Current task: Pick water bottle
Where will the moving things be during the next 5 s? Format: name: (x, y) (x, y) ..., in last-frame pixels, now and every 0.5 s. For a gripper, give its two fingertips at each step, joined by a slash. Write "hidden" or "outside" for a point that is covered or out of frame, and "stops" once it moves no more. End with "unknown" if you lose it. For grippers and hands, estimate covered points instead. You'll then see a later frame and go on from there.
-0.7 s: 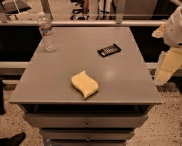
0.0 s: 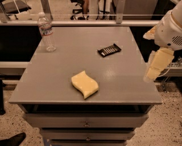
robot gripper: (147, 80)/(144, 37) (114, 71)/(117, 34) (102, 68)/(107, 34) (92, 65)/(98, 33) (82, 62)/(90, 32) (72, 58)/(82, 31) (63, 53)/(75, 30) (53, 49)/(66, 29) (44, 49)/(59, 29) (39, 47)/(54, 29) (37, 42)/(47, 30)

